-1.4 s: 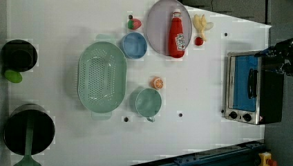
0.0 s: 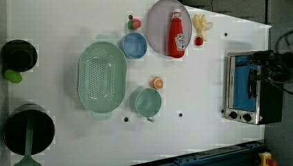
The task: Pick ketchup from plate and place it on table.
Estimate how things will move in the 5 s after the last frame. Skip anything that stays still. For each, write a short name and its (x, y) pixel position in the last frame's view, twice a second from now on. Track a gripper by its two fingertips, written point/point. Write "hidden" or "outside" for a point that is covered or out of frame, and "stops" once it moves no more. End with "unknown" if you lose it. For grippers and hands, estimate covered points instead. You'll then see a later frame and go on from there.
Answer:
red ketchup bottle: (177, 36) (177, 36) (177, 36) (177, 36) (176, 34) (175, 33) (176, 32) (194, 33) (223, 36) (213, 52) (204, 69)
black robot gripper: (239, 64)/(252, 78) (210, 59)/(225, 69) (196, 51)/(212, 58) (185, 43)/(200, 46) (175, 41)/(189, 45) (168, 43)/(180, 46) (169, 44)/(179, 46) (185, 44)/(195, 46) (212, 47)/(221, 49) (203, 63)/(213, 64) (195, 79)/(205, 79)

